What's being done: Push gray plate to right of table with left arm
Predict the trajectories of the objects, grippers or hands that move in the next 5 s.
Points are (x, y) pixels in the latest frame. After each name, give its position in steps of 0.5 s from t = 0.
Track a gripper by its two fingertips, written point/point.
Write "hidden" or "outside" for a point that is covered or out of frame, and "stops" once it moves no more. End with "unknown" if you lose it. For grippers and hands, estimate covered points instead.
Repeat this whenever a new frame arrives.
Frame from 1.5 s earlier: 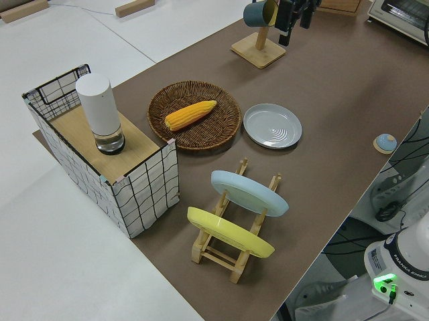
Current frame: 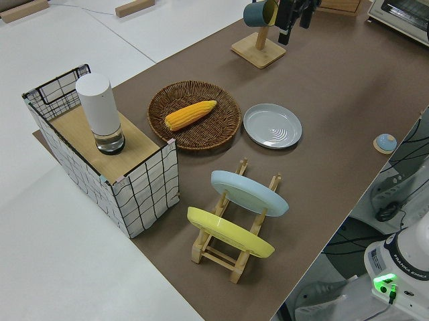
gray plate: (272, 126) (272, 126) (272, 126) (274, 126) (275, 126) (278, 125) (300, 111) (321, 99) (333, 92) (345, 86) (356, 80)
black robot gripper: (283, 43)/(304, 27) (267, 93)/(285, 76) (251, 142)/(266, 124) (256, 144)/(267, 130) (261, 145)/(267, 136) (266, 145)/(270, 141) (291, 130)/(295, 127) (315, 117)/(319, 114) (329, 110)/(333, 107) (343, 103)/(347, 101) (356, 98)/(359, 95)

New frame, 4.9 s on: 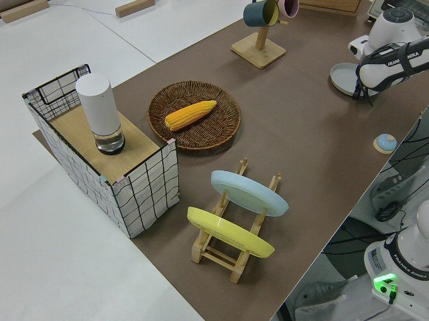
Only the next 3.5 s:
black robot gripper: (355, 98)/(359, 95) (358, 98)/(362, 95) (360, 99)/(365, 96) (349, 92)/(358, 83) (323, 78)/(338, 64) (284, 64)/(307, 50) (274, 48)/(299, 35) (279, 38)/(306, 24)

